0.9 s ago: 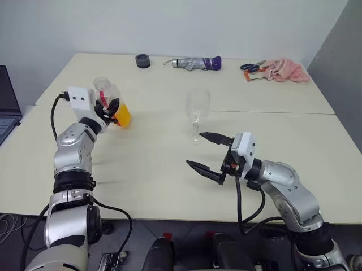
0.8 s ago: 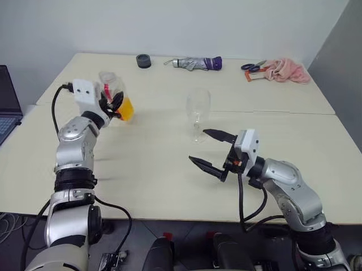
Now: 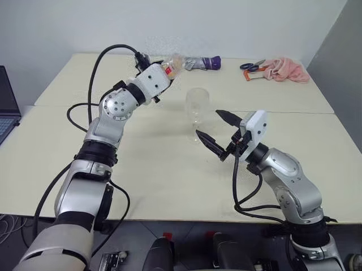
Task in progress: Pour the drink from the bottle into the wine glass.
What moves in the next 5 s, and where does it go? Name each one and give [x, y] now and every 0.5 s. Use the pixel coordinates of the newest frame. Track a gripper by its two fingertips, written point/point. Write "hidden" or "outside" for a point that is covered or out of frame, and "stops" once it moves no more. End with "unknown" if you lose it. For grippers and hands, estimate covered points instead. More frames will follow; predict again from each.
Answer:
clear bottle with orange drink: [161, 72] [166, 71] [171, 69] [174, 66] [174, 64] [175, 62] [175, 61] [176, 61] stops
left gripper: [173, 77]/[160, 61] [176, 71]/[166, 67] [180, 64]/[172, 74] [182, 57]/[176, 75] [183, 56]/[176, 74] [183, 55]/[176, 72] [183, 54]/[177, 72] [184, 53]/[177, 71] stops
right gripper: [215, 111]/[196, 130] [217, 110]/[197, 128] [219, 109]/[198, 126] [221, 110]/[199, 126] [223, 110]/[201, 127] [225, 111]/[203, 129] [225, 113]/[203, 131] [222, 115]/[201, 133] [220, 117]/[199, 135] stops

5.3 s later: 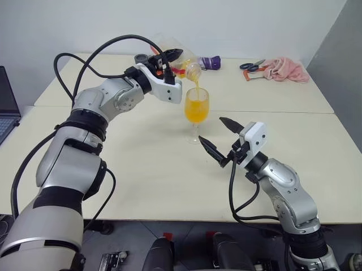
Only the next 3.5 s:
clear bottle with orange drink: [175, 58] [175, 61] [162, 76] [135, 98] [120, 114] stops
left gripper: [183, 50]/[176, 68] [181, 52]/[176, 71] [168, 67]/[160, 79] [141, 94]/[121, 94] [126, 110]/[105, 111] [127, 117]/[101, 117] [129, 120]/[95, 119] [129, 132]/[92, 131]
right gripper: [219, 117]/[199, 135] [219, 117]/[199, 135] [213, 122]/[195, 142] [198, 131]/[185, 155] [190, 127]/[176, 150] [189, 132]/[176, 155] [193, 143]/[182, 168] [204, 145]/[192, 168]

